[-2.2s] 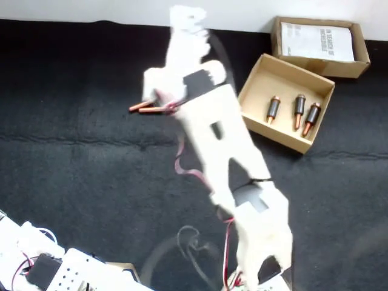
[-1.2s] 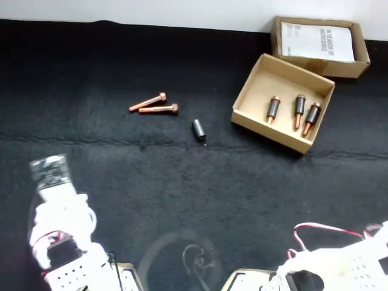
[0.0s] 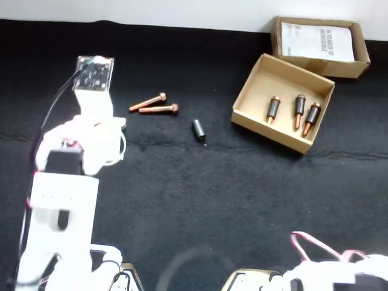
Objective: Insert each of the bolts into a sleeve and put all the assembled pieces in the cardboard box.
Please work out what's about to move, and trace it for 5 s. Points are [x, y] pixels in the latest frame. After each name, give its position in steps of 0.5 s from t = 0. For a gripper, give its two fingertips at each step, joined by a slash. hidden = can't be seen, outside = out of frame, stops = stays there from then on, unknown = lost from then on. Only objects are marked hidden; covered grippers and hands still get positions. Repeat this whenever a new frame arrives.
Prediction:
copper bolt: [159, 109] [159, 109] [159, 109] [159, 109] hidden hidden [159, 115] [159, 115] [159, 115] [162, 114] [179, 105]
black sleeve: hidden hidden hidden hidden hidden hidden hidden hidden hidden [348, 179] [295, 176]
left gripper: [102, 138]/[108, 139] [119, 127]/[126, 129] [139, 112]/[149, 116] [146, 107]/[154, 118] [154, 104]/[158, 118] [155, 104]/[159, 119] [157, 105]/[160, 119] [159, 106]/[162, 118] [160, 108]/[164, 117] [165, 108]/[169, 114] [180, 96]/[185, 100]
right gripper: outside outside outside outside outside outside outside outside outside [342, 168]/[357, 175] [287, 167]/[302, 171]

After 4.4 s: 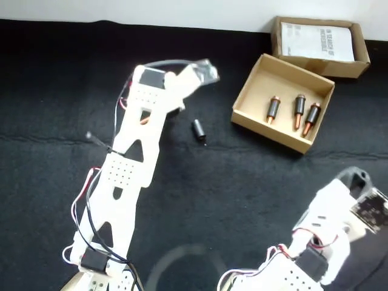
copper bolt: [159, 115] [176, 107] [193, 99] [192, 87] [179, 72] hidden hidden [215, 115] [215, 106] [227, 113] [230, 120]
black sleeve: [359, 179] [305, 176] [252, 173] [230, 172] [230, 172] [230, 172] [230, 168] [231, 157] stops
left gripper: [162, 110]/[166, 116] [177, 99]/[182, 103] [192, 87]/[198, 90] [190, 73]/[197, 75] [176, 56]/[185, 61] [178, 95]/[186, 100] [189, 127]/[196, 132] [206, 107]/[216, 111] [206, 93]/[218, 94] [218, 98]/[231, 101] [221, 104]/[235, 108]
right gripper: [353, 168]/[367, 176] [298, 167]/[313, 172] [244, 167]/[259, 167] [222, 167]/[237, 165] [222, 167]/[237, 165] [222, 167]/[237, 165] [221, 163]/[237, 161] [222, 151]/[237, 150] stops

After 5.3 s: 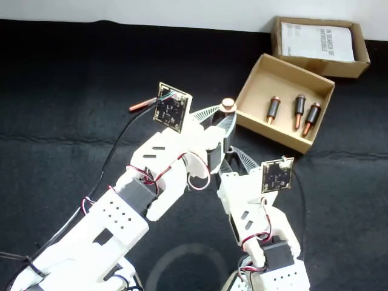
copper bolt: [230, 124] [230, 127] [231, 138] [228, 153] [234, 160] [247, 163] [259, 165] [274, 146] [288, 126] [300, 111] hidden
black sleeve: [230, 155] [230, 155] hidden [228, 160] [235, 161] [247, 163] [259, 165] hidden hidden hidden hidden
left gripper: [221, 107]/[235, 111] [223, 111]/[236, 116] [225, 124]/[237, 130] [218, 139]/[241, 151] [186, 144]/[210, 158] [140, 146]/[154, 153] [94, 147]/[99, 148] [94, 153]/[99, 155] [95, 160]/[100, 161] [95, 165]/[101, 167] [95, 165]/[101, 167]
right gripper: [221, 149]/[236, 149] [221, 149]/[236, 149] [221, 150]/[236, 149] [220, 151]/[235, 150] [227, 152]/[242, 151] [239, 154]/[255, 153] [251, 155]/[267, 156] [266, 137]/[282, 139] [282, 120]/[296, 122] [294, 105]/[307, 108] [291, 105]/[304, 108]

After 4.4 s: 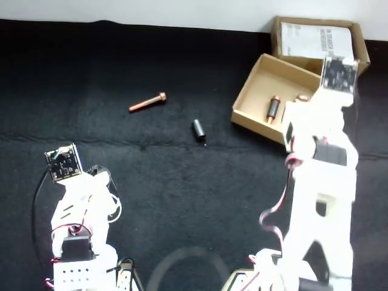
copper bolt: [300, 111] hidden hidden hidden [286, 112] [286, 112] [286, 112] [286, 112] [286, 112] hidden hidden
right gripper: [294, 105]/[308, 108] [292, 105]/[305, 108] [289, 105]/[301, 108] [276, 106]/[293, 109] [241, 105]/[257, 103] [201, 120]/[217, 115] [190, 130]/[206, 123] [193, 131]/[205, 126] [210, 104]/[222, 101] [257, 87]/[270, 85] [290, 131]/[305, 131]

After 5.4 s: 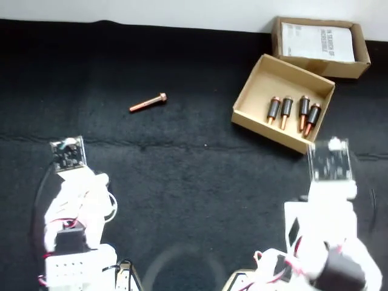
left gripper: [89, 172]/[95, 172] [88, 147]/[94, 148] [104, 100]/[111, 104] [130, 99]/[136, 110] [145, 100]/[149, 117] [149, 100]/[152, 119] [150, 100]/[152, 117] [149, 99]/[151, 110] [145, 95]/[148, 110] [148, 98]/[150, 106] [144, 94]/[147, 101]
right gripper: [306, 197]/[323, 198] [302, 212]/[319, 214] [315, 219]/[332, 223] [316, 222]/[333, 226] [332, 215]/[348, 222] [339, 212]/[354, 219] [340, 210]/[356, 217] [339, 209]/[355, 216] stops

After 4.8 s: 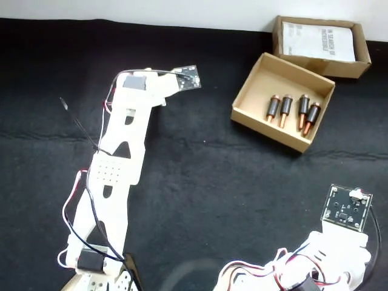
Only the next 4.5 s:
copper bolt: hidden hidden hidden hidden [138, 42] [162, 58] [168, 107] [190, 96] [221, 104] [236, 108]
black sleeve: hidden hidden hidden hidden [251, 140] [231, 142] [227, 142] stops
left gripper: [150, 98]/[152, 105] [135, 87]/[138, 95] [137, 67]/[142, 73] [133, 43]/[141, 46] [129, 25]/[141, 24] [153, 39]/[166, 38] [161, 88]/[173, 87] [184, 81]/[196, 82] [215, 88]/[228, 93] [232, 91]/[244, 98]
right gripper: [334, 212]/[350, 218] [340, 206]/[355, 212] [300, 179]/[316, 179] [272, 153]/[289, 153] [242, 133]/[259, 132] [222, 136]/[239, 134] [218, 136]/[235, 135] [216, 137]/[233, 135] [216, 138]/[233, 136] [218, 140]/[235, 138]

